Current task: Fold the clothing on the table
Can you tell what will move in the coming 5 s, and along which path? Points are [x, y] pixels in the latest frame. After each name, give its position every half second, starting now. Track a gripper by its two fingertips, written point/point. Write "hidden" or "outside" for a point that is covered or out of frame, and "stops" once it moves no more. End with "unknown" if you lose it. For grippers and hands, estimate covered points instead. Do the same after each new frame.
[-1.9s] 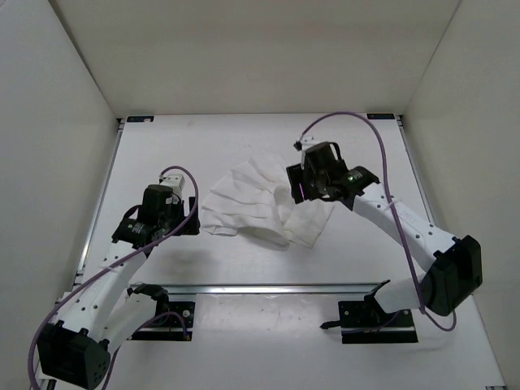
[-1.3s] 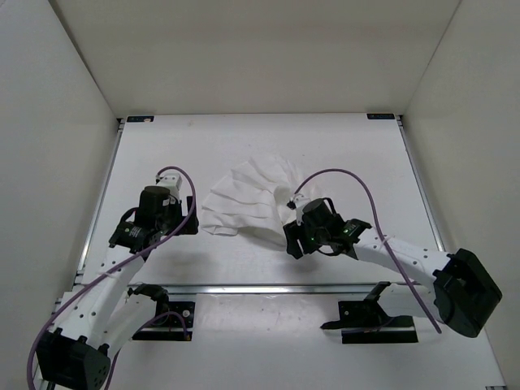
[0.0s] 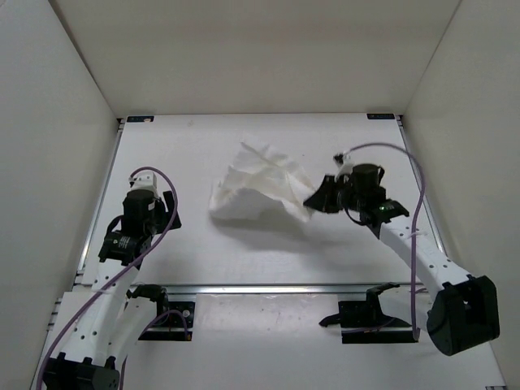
white pleated skirt: [262, 184] [268, 215] [269, 218] [269, 218] [269, 216] [270, 215] [274, 201] [275, 214] [262, 124] [262, 151] [264, 196]
robot's left gripper: [151, 219]/[177, 214] [213, 228]/[216, 228] [240, 253]/[246, 246] [261, 263]/[271, 248] [267, 254]/[270, 248] [252, 237]/[253, 236] [219, 217]/[220, 216] [216, 176]/[217, 175] [205, 115]/[206, 114] [223, 250]/[224, 249] [218, 252]/[219, 252]
robot's right gripper: [304, 203]/[304, 203] [305, 248]/[306, 248] [303, 250]/[303, 250] [303, 245]/[304, 245] [302, 245]/[302, 245] [304, 243]/[305, 243] [320, 212]/[320, 212] [320, 175]/[320, 175] [306, 118]/[306, 118] [303, 236]/[303, 236] [311, 249]/[311, 250]

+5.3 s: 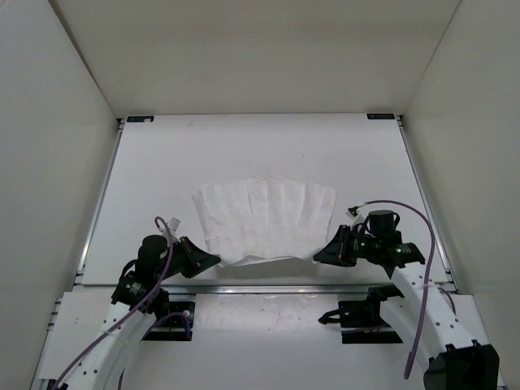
white pleated skirt: [265, 221] [265, 222] [267, 215] [275, 195] [275, 195] [275, 195] [267, 192] [258, 188] [253, 191] stops
robot's left gripper: [218, 259]/[219, 258] [218, 243]/[219, 242] [220, 214]/[221, 213] [207, 175]/[214, 164] [218, 234]/[228, 223] [232, 232]/[243, 222] [236, 220]/[236, 220] [234, 216]/[234, 216] [235, 217]/[235, 217] [233, 220]/[237, 216] [215, 229]/[226, 219]
robot's right gripper: [316, 258]/[316, 258] [317, 252]/[317, 252] [319, 208]/[319, 209] [324, 165]/[333, 174] [334, 188]/[345, 198] [334, 189]/[340, 196] [332, 186]/[332, 186] [278, 175]/[279, 175] [247, 211]/[247, 211] [236, 211]/[238, 210] [251, 188]/[265, 183]

